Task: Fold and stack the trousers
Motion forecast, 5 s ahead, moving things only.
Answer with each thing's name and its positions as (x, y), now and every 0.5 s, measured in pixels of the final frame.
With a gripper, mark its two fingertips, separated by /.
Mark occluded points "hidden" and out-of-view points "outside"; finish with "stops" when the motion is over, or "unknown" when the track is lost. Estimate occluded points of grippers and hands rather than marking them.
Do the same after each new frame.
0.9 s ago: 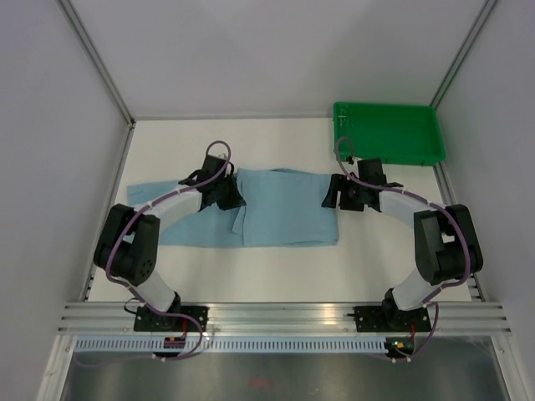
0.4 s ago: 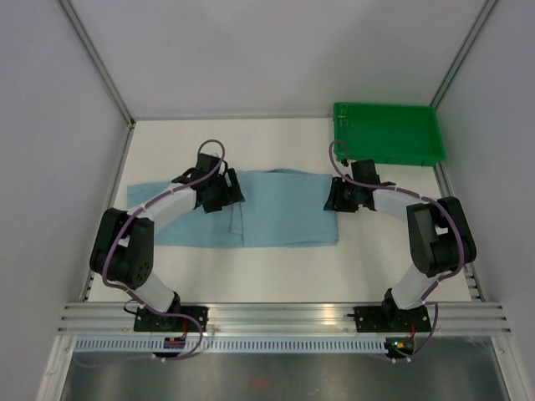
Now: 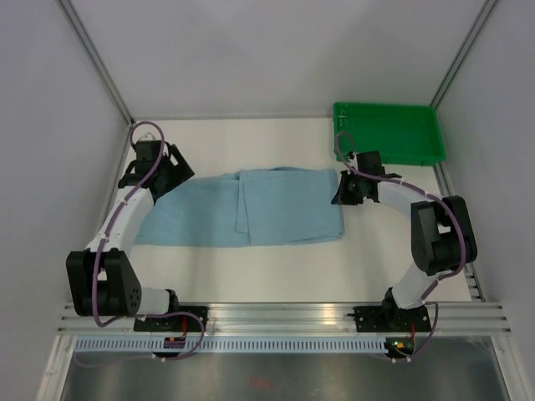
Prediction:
light blue trousers: (242, 209) (280, 203) (251, 204) (234, 206) (226, 206) stops
robot's left gripper: (170, 187)/(191, 173) (155, 211)/(166, 202) (169, 220)/(169, 220) (142, 212)/(145, 207) (152, 227)/(155, 221) (152, 226)/(155, 220) (167, 190)/(184, 178) (176, 212)/(192, 203) (177, 224)/(188, 213) (173, 217)/(187, 205) (153, 184)/(176, 174)
robot's right gripper: (335, 202)/(335, 202) (371, 178)/(371, 178) (289, 155)/(289, 155) (208, 197)/(208, 197) (181, 199)/(181, 199) (158, 201)/(182, 194) (255, 111)/(284, 109) (268, 169)/(291, 167) (249, 191)/(269, 189) (252, 196)/(274, 193) (255, 171)/(277, 167)

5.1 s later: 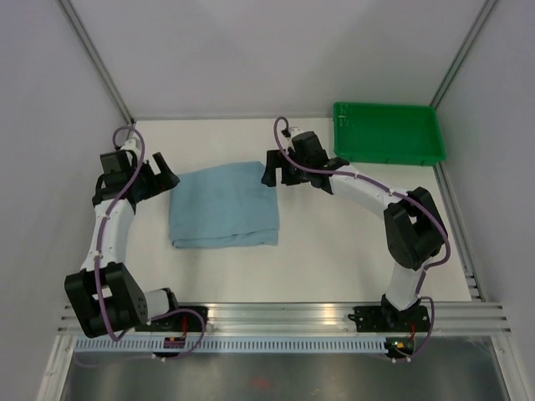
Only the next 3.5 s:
light blue trousers: (225, 207) (225, 207) (225, 205) (218, 195) (187, 154) (180, 145) stops
robot's left gripper: (155, 189)/(178, 179) (165, 214)/(185, 204) (177, 211)/(183, 207) (176, 186)/(176, 186) (145, 157)/(145, 157) (138, 152)/(139, 150) (126, 155)/(139, 146) (112, 147)/(130, 137)
robot's right gripper: (262, 180)/(285, 177) (256, 194)/(278, 193) (260, 183)/(282, 182) (294, 135)/(318, 139) (288, 148)/(310, 153) (285, 154)/(308, 159) (280, 160)/(303, 164) (288, 150)/(312, 150)

